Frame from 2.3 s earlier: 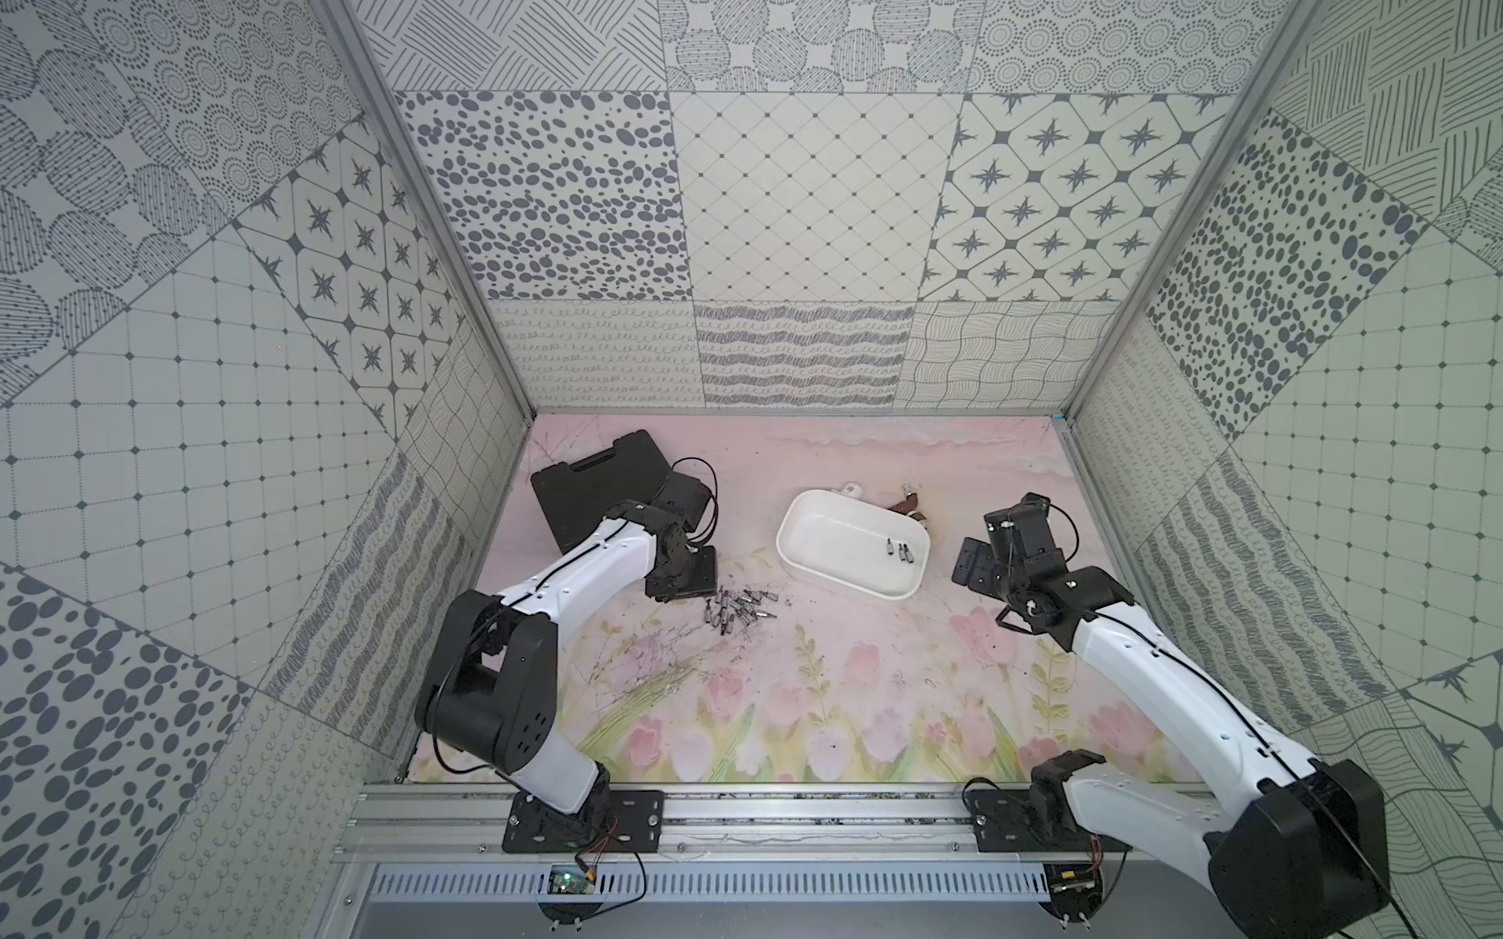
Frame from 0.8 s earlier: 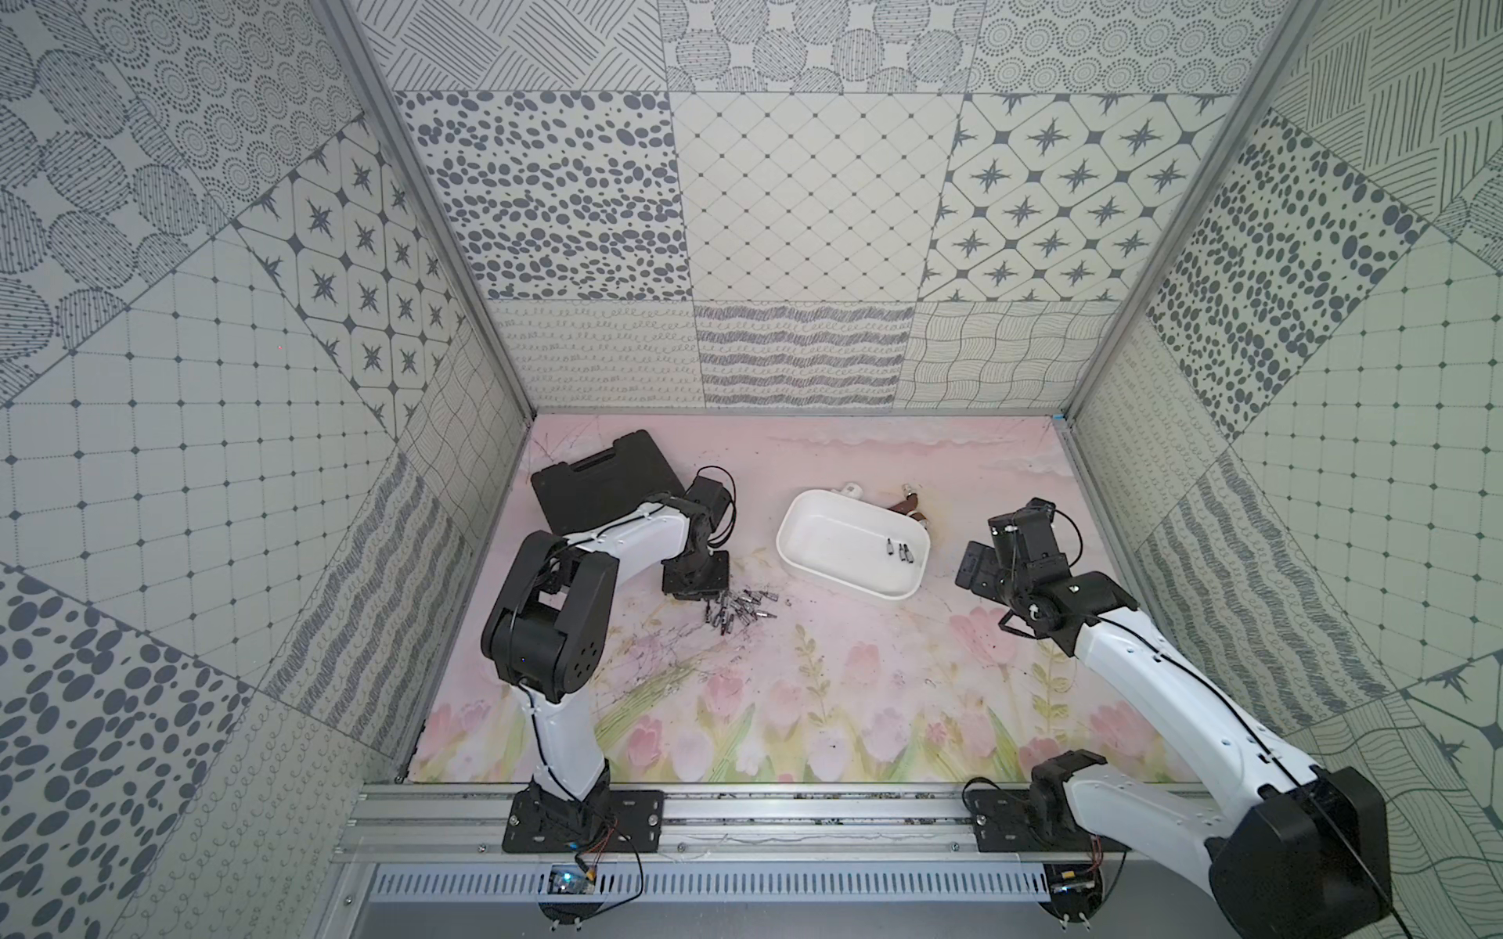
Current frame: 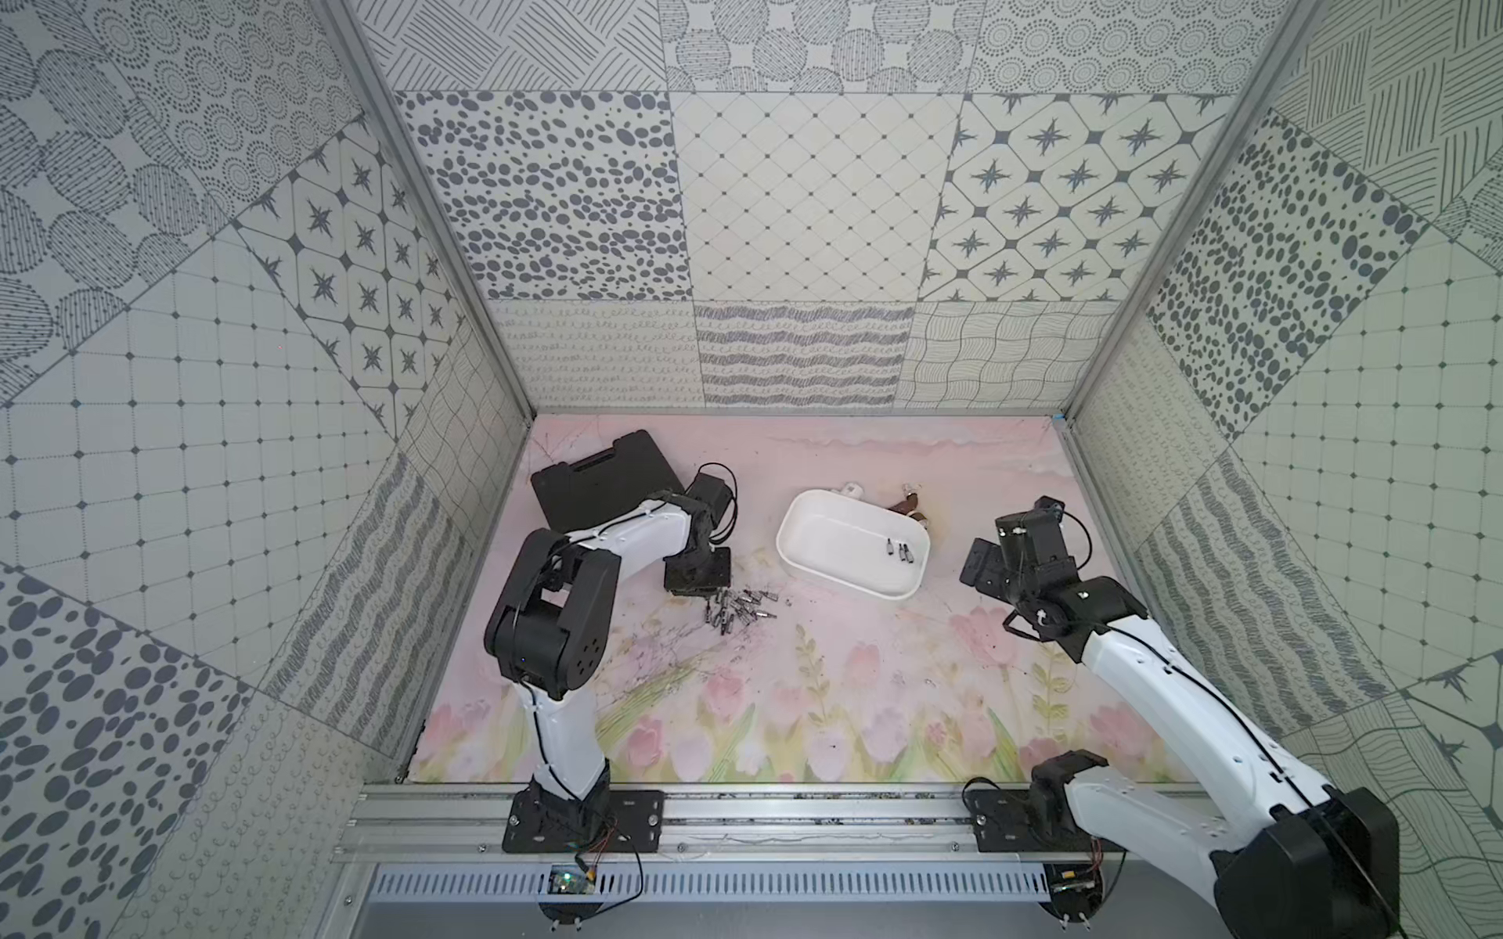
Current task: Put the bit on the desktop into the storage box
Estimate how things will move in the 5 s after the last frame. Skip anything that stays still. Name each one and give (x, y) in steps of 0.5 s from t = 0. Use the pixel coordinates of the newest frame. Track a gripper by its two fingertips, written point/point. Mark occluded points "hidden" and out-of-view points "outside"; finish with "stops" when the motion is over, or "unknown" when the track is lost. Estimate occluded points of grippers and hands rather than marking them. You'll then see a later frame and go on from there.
small dark metal bit: (719, 592) hidden hidden hidden hidden hidden hidden hidden hidden (805, 526) (805, 526)
left gripper: (712, 587)/(716, 587) (709, 563)/(714, 563) (752, 537)/(757, 537) (792, 516)/(797, 516) (813, 518)/(818, 518) (814, 525)/(818, 525) (810, 526)/(815, 527) (806, 526)/(813, 528) (803, 521)/(815, 523) (784, 527)/(796, 530) (736, 560)/(747, 562)

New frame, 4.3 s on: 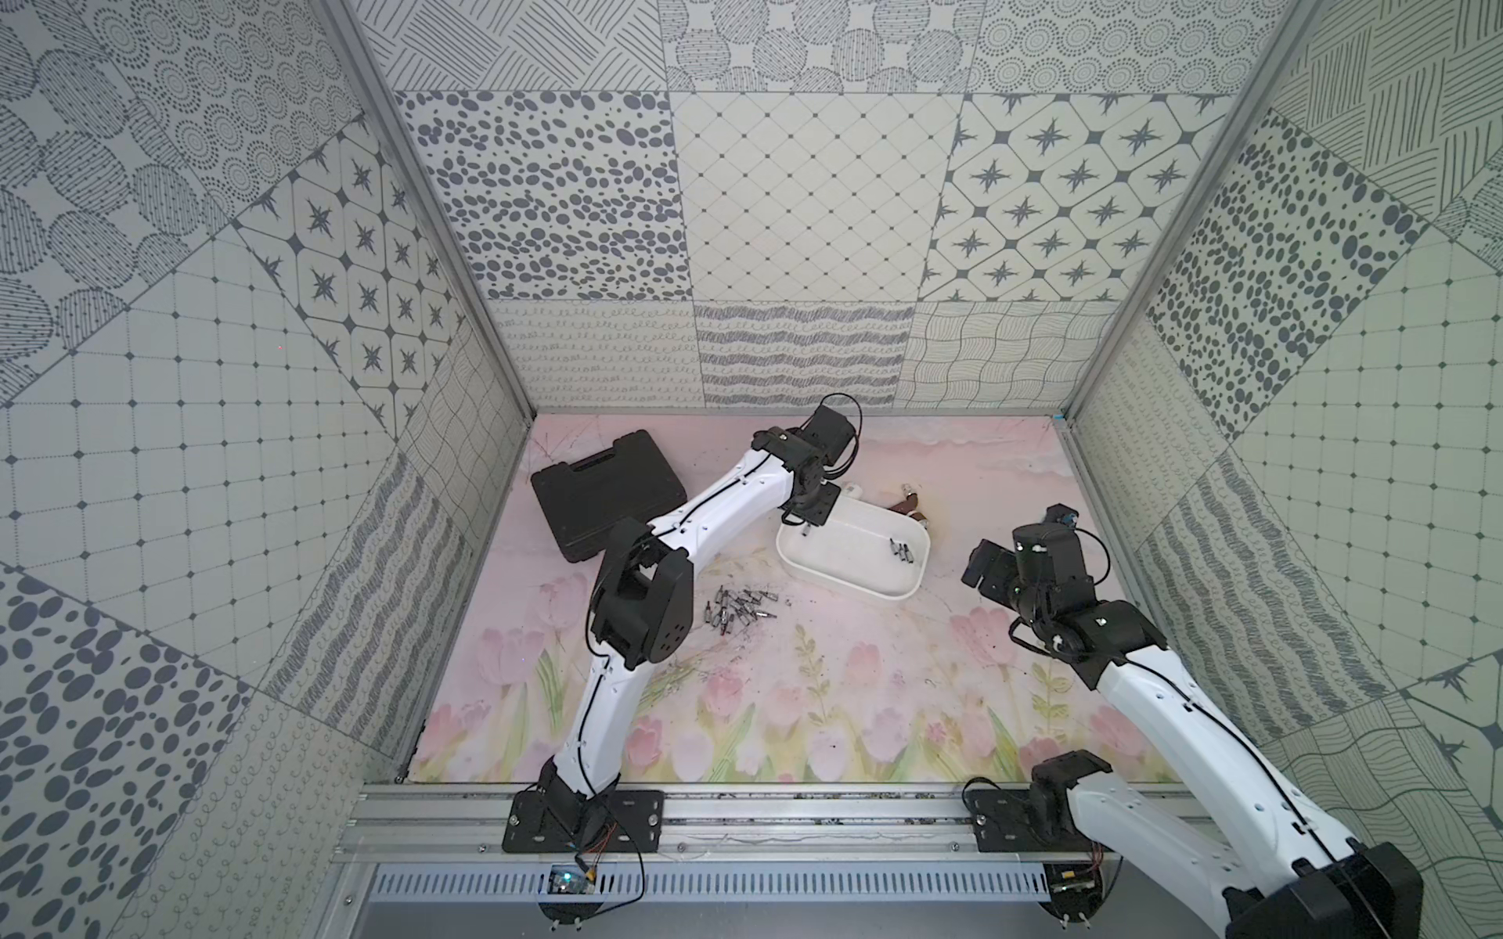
left gripper: (803, 514)/(815, 516) (755, 547)/(767, 549) (707, 580)/(719, 582) (701, 591)/(714, 591) (699, 599)/(713, 599) (701, 604)/(714, 604) (703, 606)/(713, 607) (705, 608)/(712, 610) (705, 608)/(710, 610) (707, 594)/(711, 596) (736, 562)/(741, 564)

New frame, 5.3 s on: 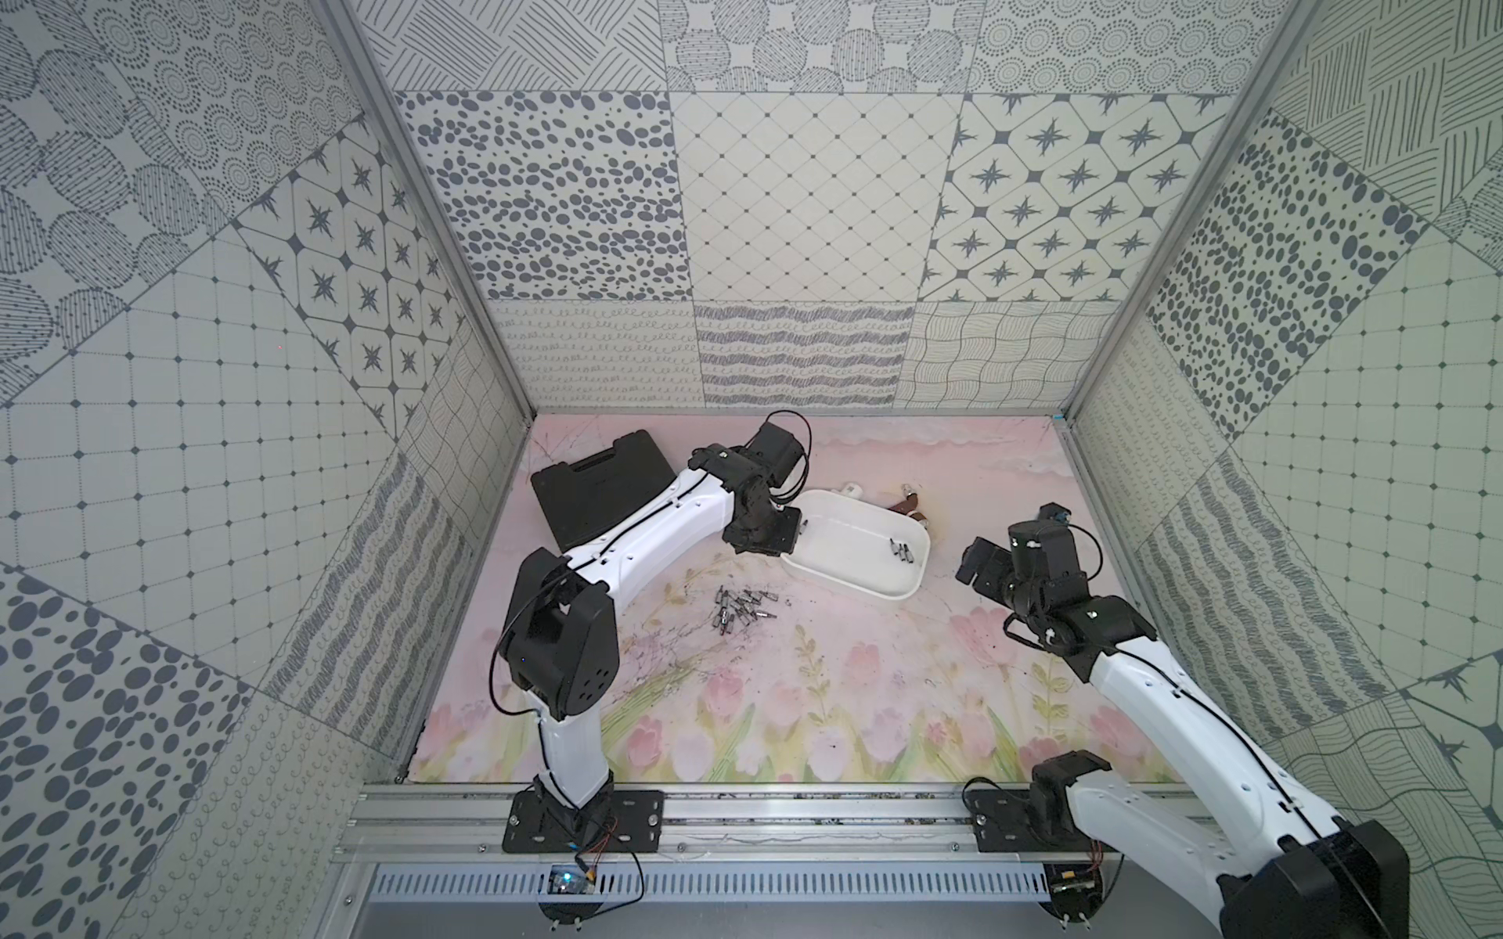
left gripper: (766, 542)/(770, 545) (794, 534)/(799, 537) (807, 529)/(812, 531) (805, 526)/(810, 528) (803, 526)/(808, 528) (798, 526)/(810, 528) (804, 517)/(818, 521) (799, 514)/(814, 518) (766, 529)/(780, 533) (722, 570)/(736, 574) (702, 608)/(716, 613)

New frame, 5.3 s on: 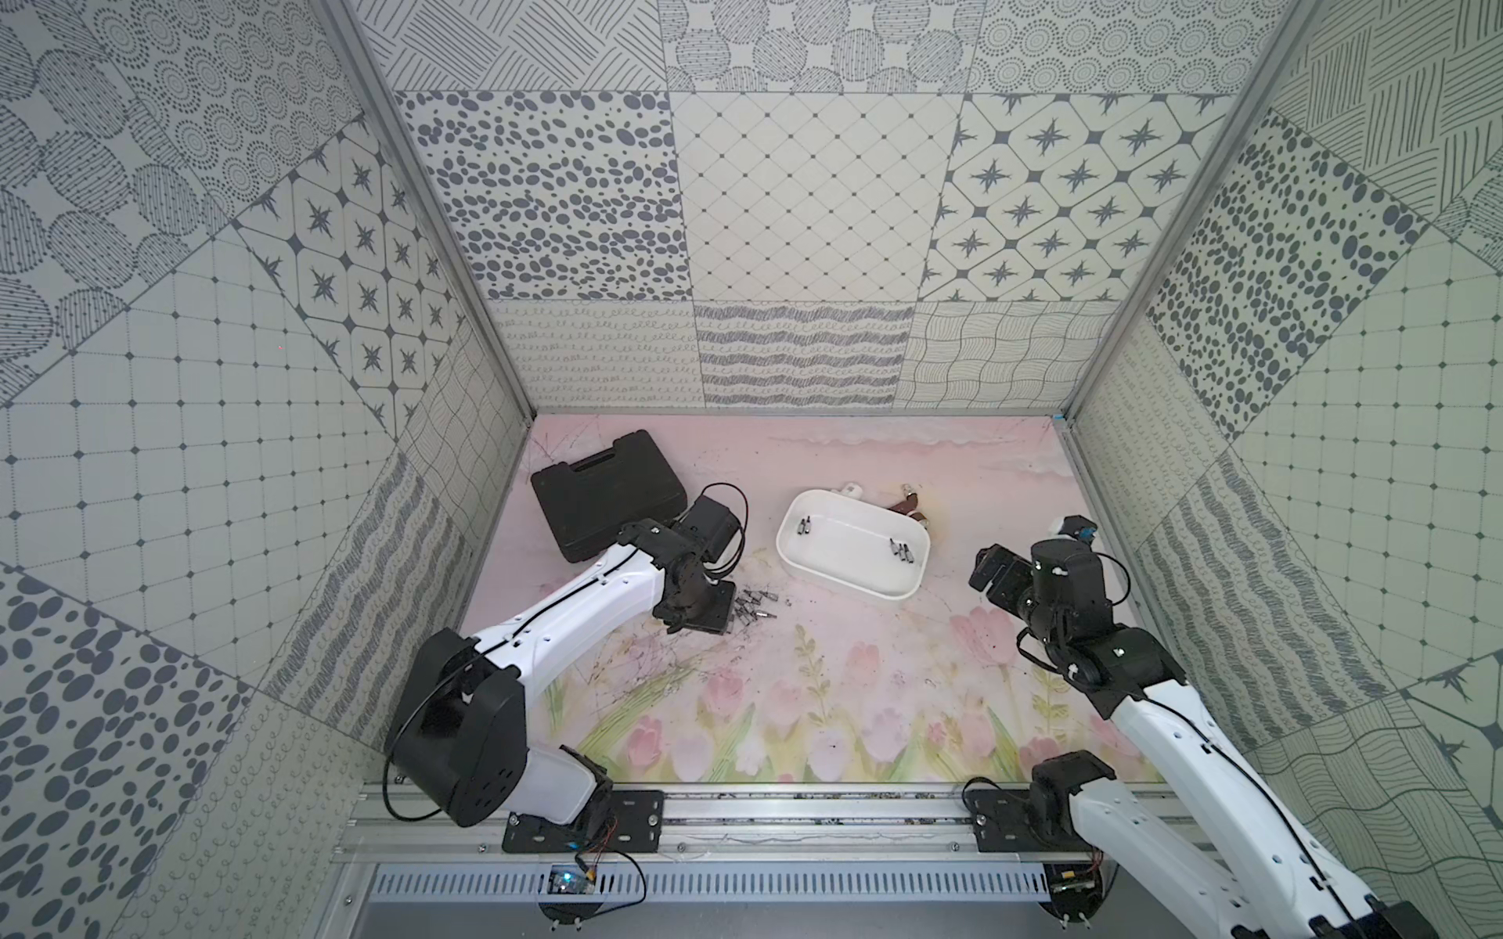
left gripper: (702, 615)/(716, 620) (705, 617)/(719, 620) (710, 615)/(724, 618) (712, 611)/(726, 613) (711, 609)/(725, 612) (709, 608)/(723, 610) (709, 610)/(723, 613) (714, 615)/(721, 615) (714, 615)/(719, 615) (714, 596)/(719, 596) (747, 549)/(751, 549)

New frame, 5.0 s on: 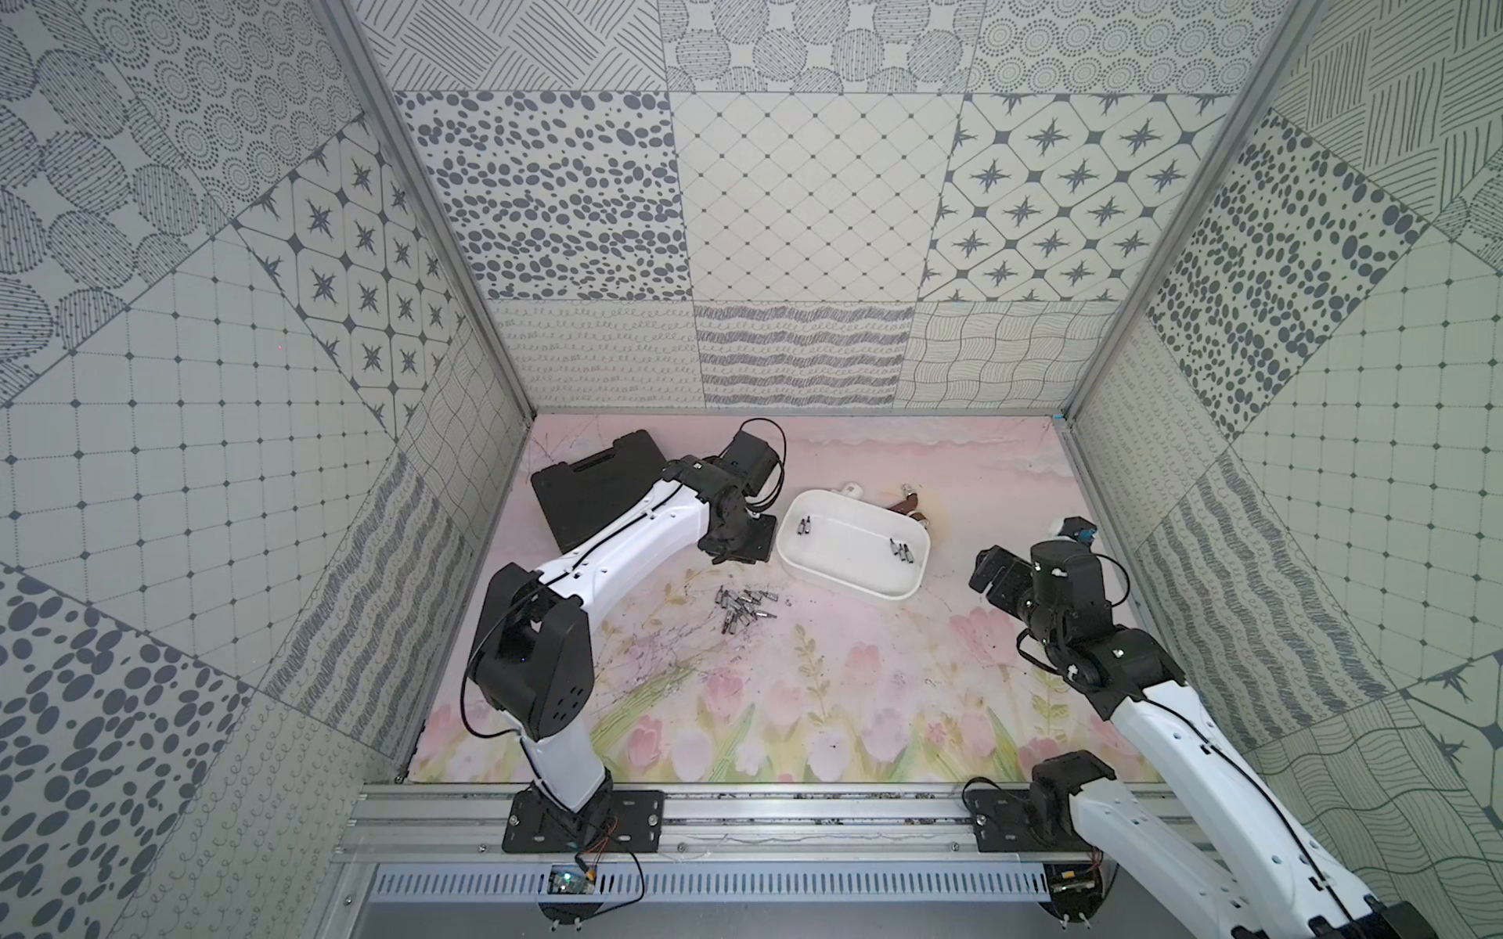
left gripper: (747, 549)/(751, 549) (794, 521)/(798, 523) (808, 523)/(813, 526) (810, 531)/(815, 533) (809, 528)/(815, 530) (805, 525)/(817, 528) (804, 519)/(816, 521) (773, 543)/(785, 546) (736, 585)/(748, 589) (709, 622)/(721, 624) (712, 625)/(724, 628)

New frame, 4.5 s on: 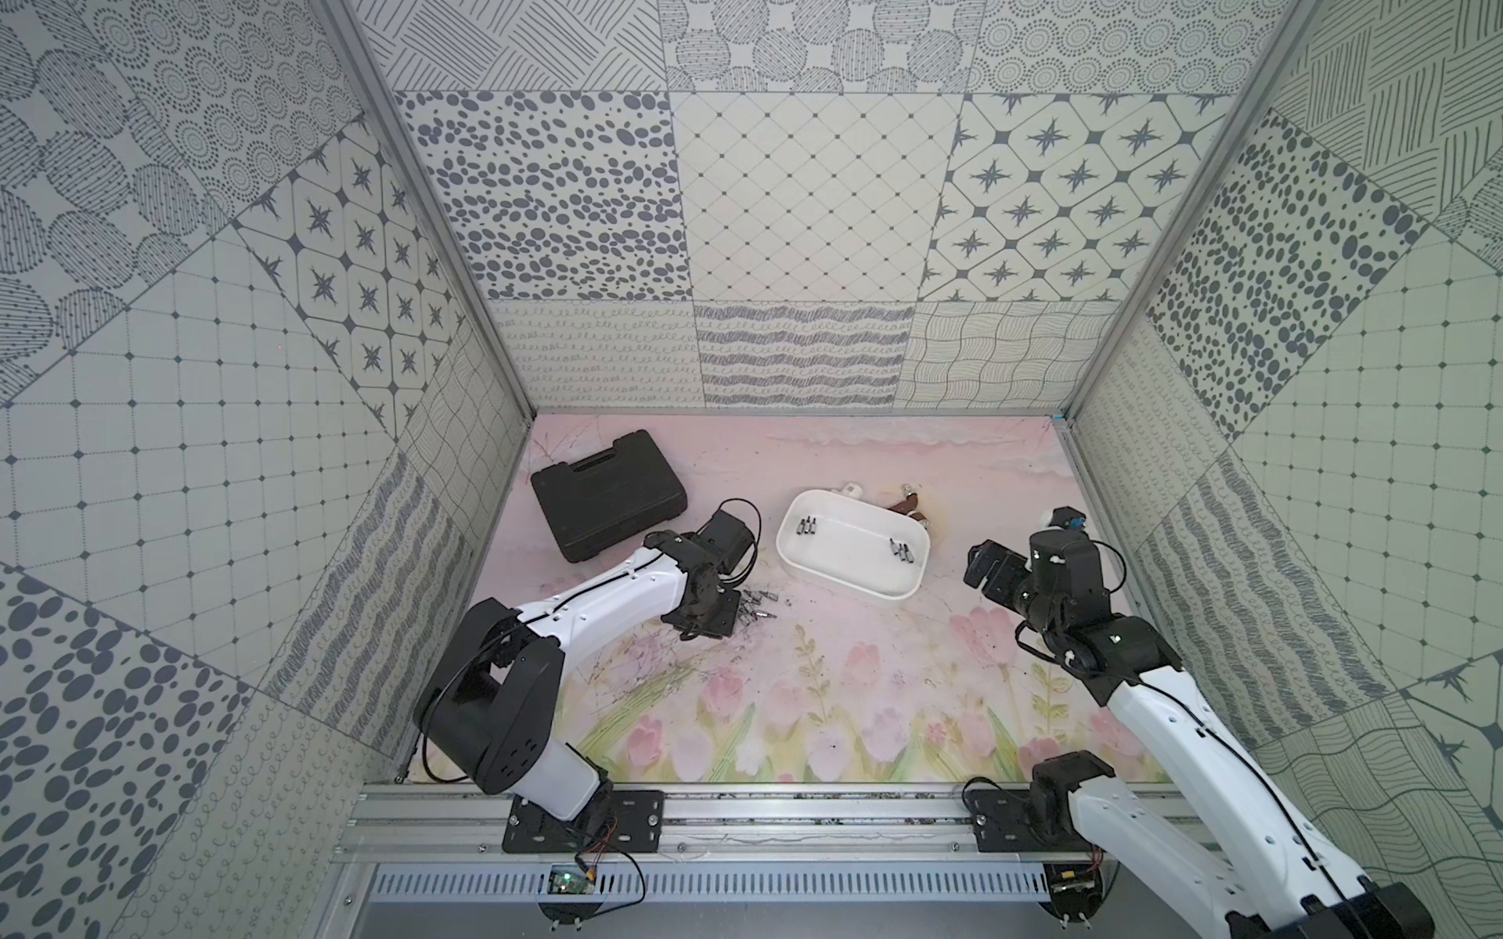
left gripper: (709, 622)/(721, 624) (712, 625)/(724, 628) (716, 628)/(727, 631) (716, 627)/(728, 629) (721, 622)/(733, 627) (730, 620)/(737, 622) (732, 619)/(736, 621) (732, 604)/(737, 607) (751, 569)/(756, 571) (791, 531)/(796, 533) (815, 526)/(820, 528)

